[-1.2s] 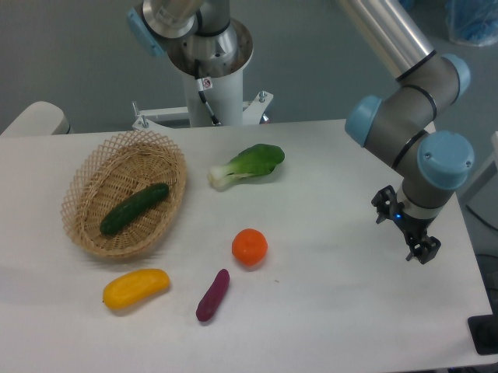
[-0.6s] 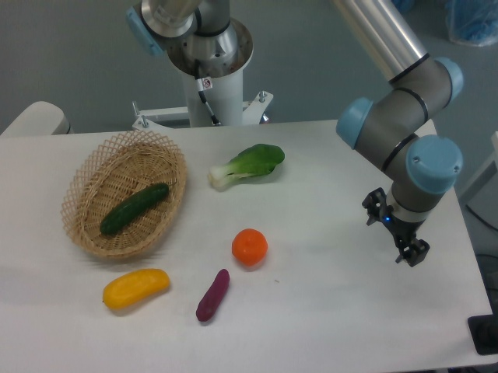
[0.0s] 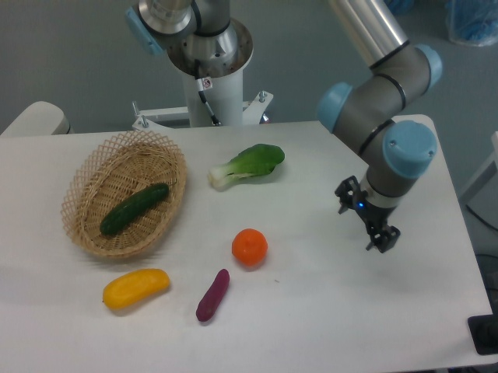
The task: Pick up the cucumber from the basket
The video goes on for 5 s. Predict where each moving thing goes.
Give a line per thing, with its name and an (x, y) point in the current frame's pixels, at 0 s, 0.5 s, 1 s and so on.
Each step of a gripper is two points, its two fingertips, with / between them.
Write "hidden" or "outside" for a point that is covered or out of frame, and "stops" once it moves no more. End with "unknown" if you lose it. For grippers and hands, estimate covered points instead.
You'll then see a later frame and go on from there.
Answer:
dark green cucumber: (134, 209) (134, 209) (134, 209) (134, 209) (134, 209) (134, 209) (134, 209) (141, 210) (161, 214) (182, 217) (217, 227)
gripper: (372, 247)/(346, 214) (324, 222)/(302, 189) (280, 220)/(256, 188) (216, 216)/(188, 187) (158, 209)/(130, 181) (139, 208)/(111, 181) (134, 219)/(108, 195) (129, 216)/(115, 204) (130, 213)/(124, 208) (158, 213)/(151, 209) (207, 232)/(199, 227)

